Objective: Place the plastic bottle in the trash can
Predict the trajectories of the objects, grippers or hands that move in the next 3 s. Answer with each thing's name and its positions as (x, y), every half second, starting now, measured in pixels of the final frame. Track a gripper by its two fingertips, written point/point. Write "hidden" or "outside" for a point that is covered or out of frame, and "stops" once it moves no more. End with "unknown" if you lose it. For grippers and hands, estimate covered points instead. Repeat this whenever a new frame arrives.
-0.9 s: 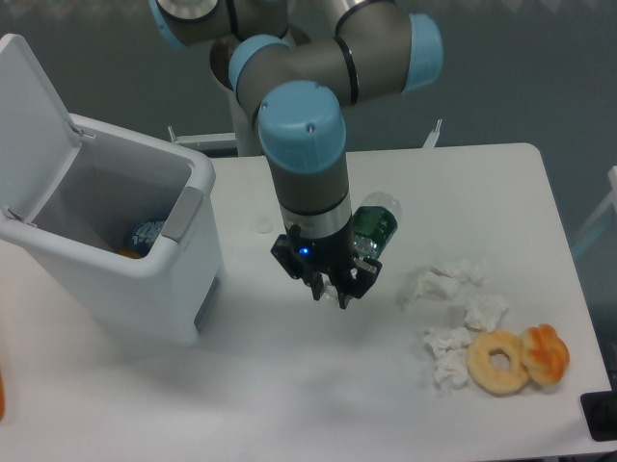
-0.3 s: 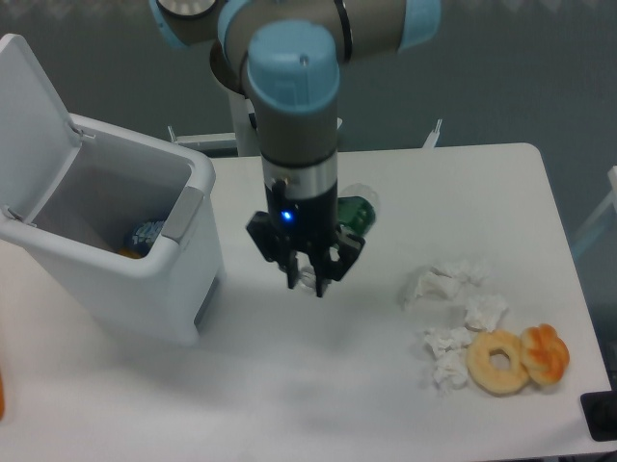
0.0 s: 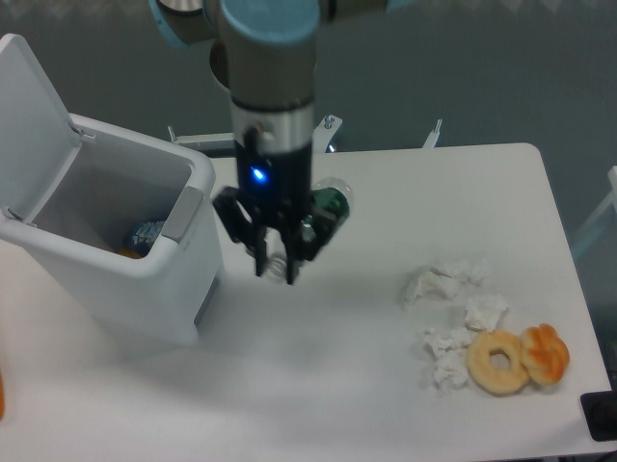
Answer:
clear plastic bottle with green label: (314, 221) (258, 174) (141, 183) (131, 199) (113, 217) (95, 229) hidden
gripper: (283, 276)/(278, 275) (222, 213)/(214, 212) (98, 213)/(86, 209) (58, 222)/(40, 214) (91, 229)/(12, 192) (192, 246)/(116, 218) (344, 286)/(282, 260)

